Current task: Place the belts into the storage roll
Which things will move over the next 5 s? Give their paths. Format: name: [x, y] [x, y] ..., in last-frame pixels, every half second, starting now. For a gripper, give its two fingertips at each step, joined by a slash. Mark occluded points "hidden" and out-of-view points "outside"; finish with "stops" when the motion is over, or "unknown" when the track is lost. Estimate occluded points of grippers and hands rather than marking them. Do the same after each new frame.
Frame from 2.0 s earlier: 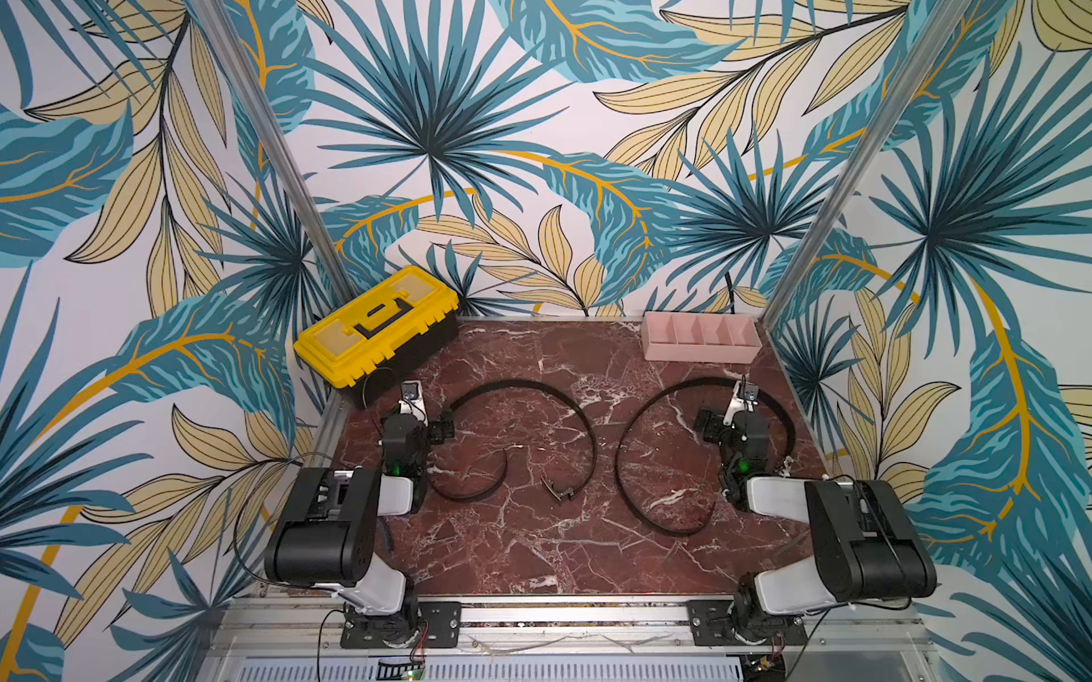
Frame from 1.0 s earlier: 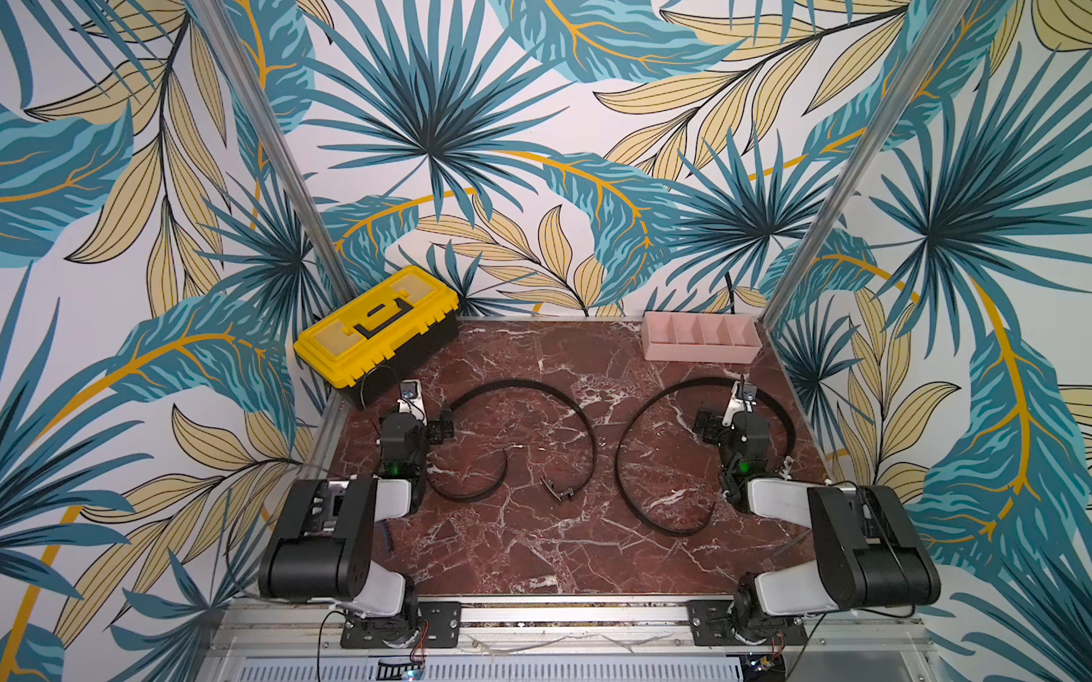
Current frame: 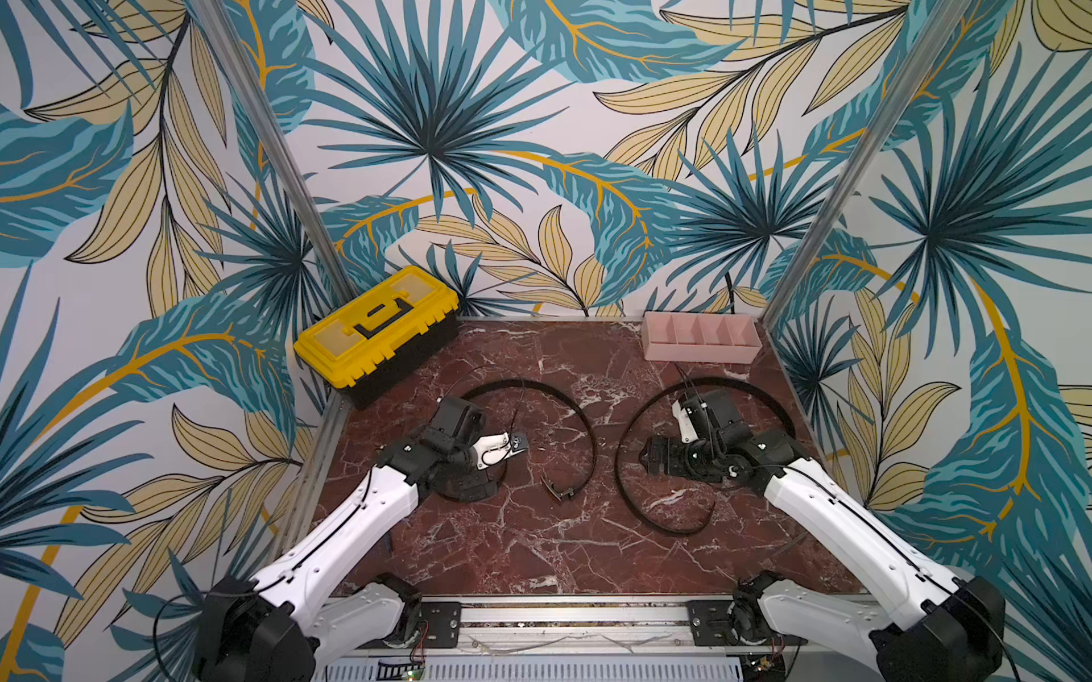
black belt with buckle: [510, 442] [510, 442] [512, 442] [515, 443] [523, 448] [524, 448] [524, 448] [525, 449] [529, 452] stops
robot's left gripper: [480, 434]/[493, 479] [500, 457]/[514, 489] [499, 490]/[500, 492] [506, 472]/[507, 472] [532, 456]/[549, 438] [503, 408]/[542, 421] [520, 421]/[519, 463] [544, 429]/[534, 465] [539, 451]/[539, 451] [529, 456]/[529, 457] [526, 460]/[527, 460]
robot's right gripper: [641, 457]/[684, 464] [635, 461]/[677, 469] [625, 442]/[666, 453] [626, 439]/[667, 451] [628, 444]/[669, 457] [627, 446]/[668, 455] [627, 455]/[669, 463] [630, 455]/[670, 465] [627, 446]/[666, 458] [590, 412]/[622, 421] [564, 412]/[594, 414]

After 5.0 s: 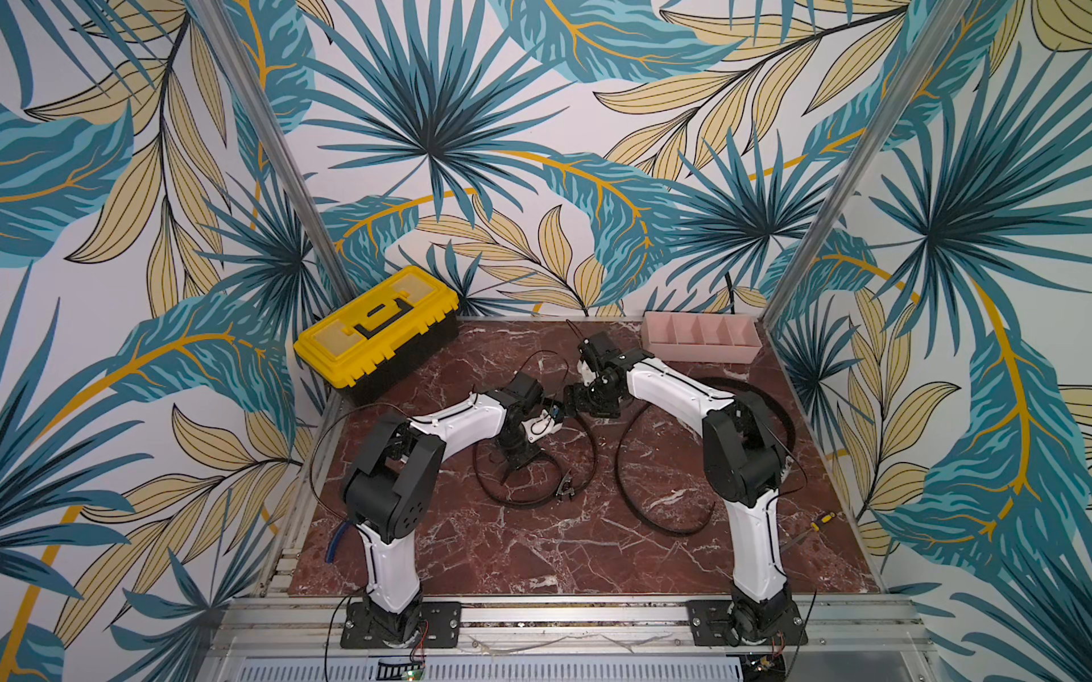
black belt with buckle: [534, 452] [538, 446] [541, 445] [541, 455] [533, 460] [526, 465] [518, 470] stops
robot's left gripper: [526, 460]/[527, 460] [518, 457]/[519, 457] [501, 450]/[502, 450] [504, 450]/[505, 450] [498, 459]/[499, 458] [488, 465]/[489, 464] [495, 469]/[496, 469] [502, 472]/[502, 471] stops
robot's right gripper: [564, 412]/[594, 414] [575, 416]/[583, 416] [584, 422]/[589, 423] [582, 457]/[586, 459] [579, 461]/[584, 464] [573, 465]/[578, 468] [550, 481]/[554, 485] [538, 494]/[540, 499] [530, 489]/[539, 506] [541, 468]/[560, 467] [538, 477]/[551, 465]

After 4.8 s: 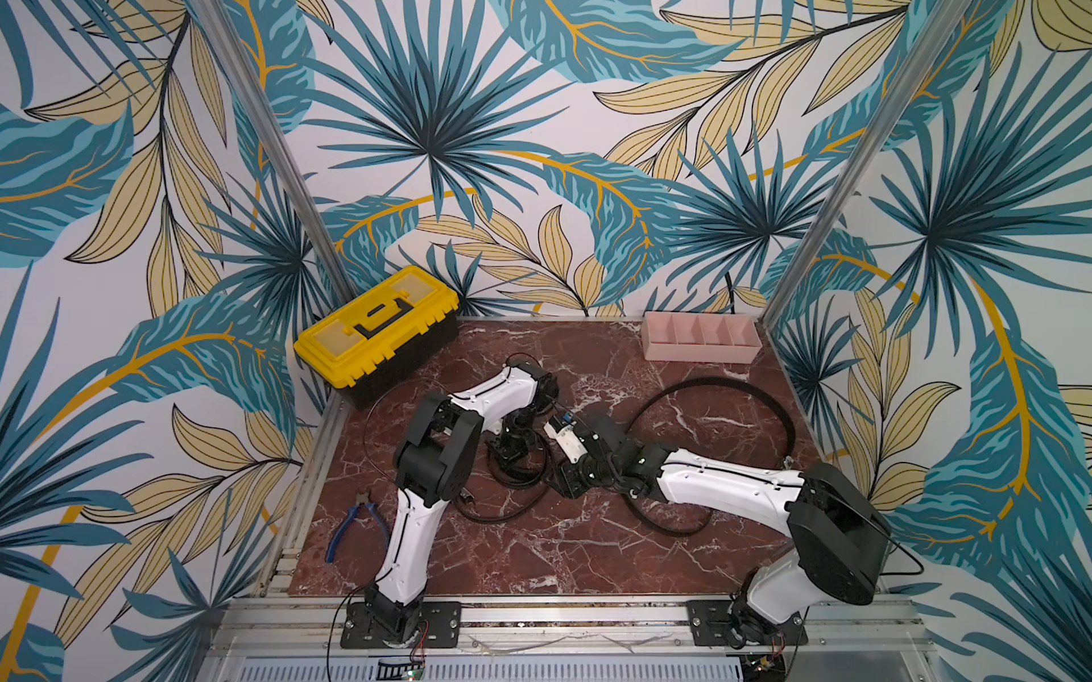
robot's left gripper: [504, 472]/[505, 471] [505, 471]/[506, 470] [508, 471]/[509, 470] [507, 471]/[508, 470] [507, 471]/[508, 470] [507, 470]/[514, 466] [490, 458]/[510, 445] [449, 505]/[486, 469] [475, 548]/[502, 507] [500, 518]/[501, 517] [462, 449]/[463, 448]
robot's right gripper: [543, 479]/[558, 469] [533, 479]/[543, 467] [530, 477]/[538, 466] [528, 475]/[534, 466] [531, 479]/[533, 476] [532, 479]/[533, 478] [533, 479]/[533, 478] [535, 478]/[535, 477] [536, 478]/[536, 477] stops

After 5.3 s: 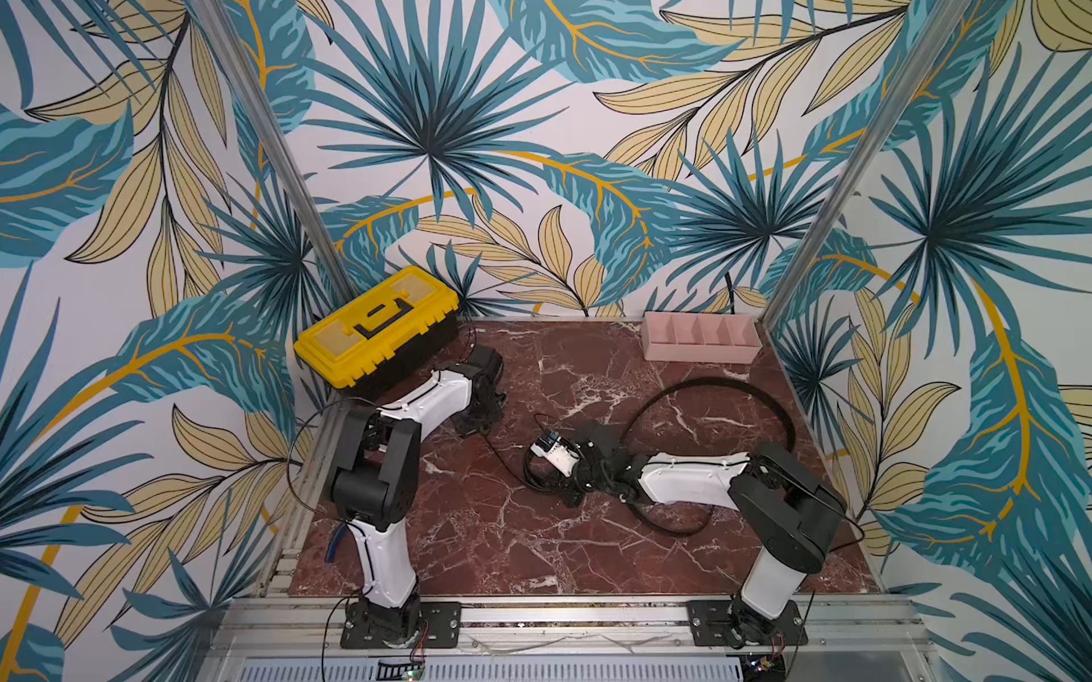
black belt with buckle: [526, 454] [536, 458] [544, 464] [551, 468] [533, 472] [526, 472] stops
robot's left gripper: [479, 427]/[480, 426] [504, 415]/[505, 415] [523, 399]/[524, 399] [562, 402]/[563, 403] [550, 419]/[550, 419] [552, 409]/[553, 409] [554, 418]/[555, 419] [552, 427]/[575, 447] [448, 375]/[492, 375] [439, 493]/[477, 471] [462, 502]/[486, 485]
robot's right gripper: [543, 484]/[543, 483] [542, 498]/[543, 497] [543, 514]/[543, 513] [535, 523]/[535, 522] [504, 511]/[504, 510] [494, 516]/[494, 515] stops

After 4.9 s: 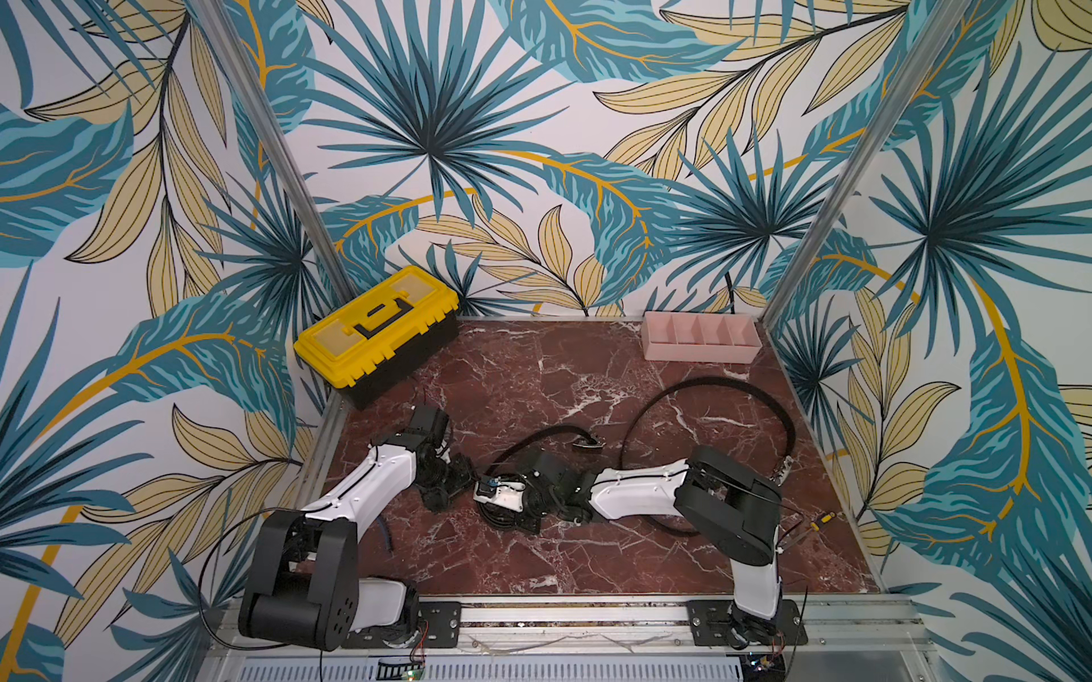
black belt with buckle: [524, 481] [524, 481] [524, 481] [522, 469] [516, 464] [512, 456] [509, 452] [506, 450] [508, 458] [511, 466] [517, 467]
robot's left gripper: [458, 503]/[482, 486] [473, 500]/[491, 488] [483, 501]/[488, 498] [487, 494]/[492, 492] [481, 488]/[487, 487] [473, 473]/[478, 472] [472, 471]/[478, 470] [469, 463]/[474, 461] [478, 482]/[482, 479] [485, 481]/[489, 477] [489, 485]/[494, 481]
robot's right gripper: [495, 514]/[495, 513] [495, 514]/[495, 513] [494, 514]/[494, 513] [499, 502]/[505, 487] [535, 434]/[548, 418] [557, 427]/[568, 416] [570, 429]/[572, 428] [553, 469]/[554, 468] [552, 459]/[554, 458] [542, 486]/[544, 485] [548, 478]/[550, 478]

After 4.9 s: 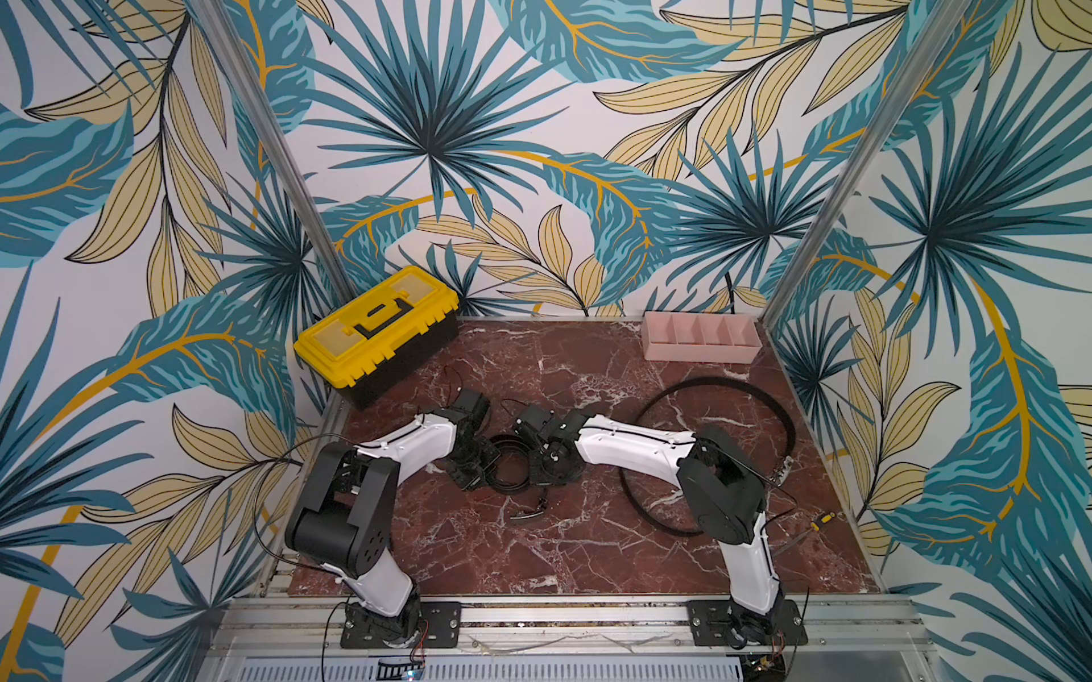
black belt with buckle: [517, 467] [517, 467] [519, 471] [520, 472] [520, 471] [522, 471] [522, 471] [522, 470] [524, 469] [526, 467] [554, 452]
robot's left gripper: [490, 483]/[494, 479] [487, 484]/[492, 481] [491, 485]/[495, 481] [501, 487]/[504, 482] [501, 487]/[504, 483] [501, 487]/[505, 483] [501, 487]/[505, 483] [502, 487]/[506, 483] [505, 486]/[508, 482] [507, 479]/[517, 469] [469, 463]/[498, 430]
robot's right gripper: [545, 481]/[547, 481] [562, 479]/[564, 479] [561, 488]/[563, 488] [533, 500]/[543, 503] [529, 486]/[548, 494] [542, 445]/[562, 446] [526, 452]/[546, 446] [526, 467]/[542, 463] [537, 463]/[544, 462] [543, 462]/[548, 461] [571, 451]/[576, 450]

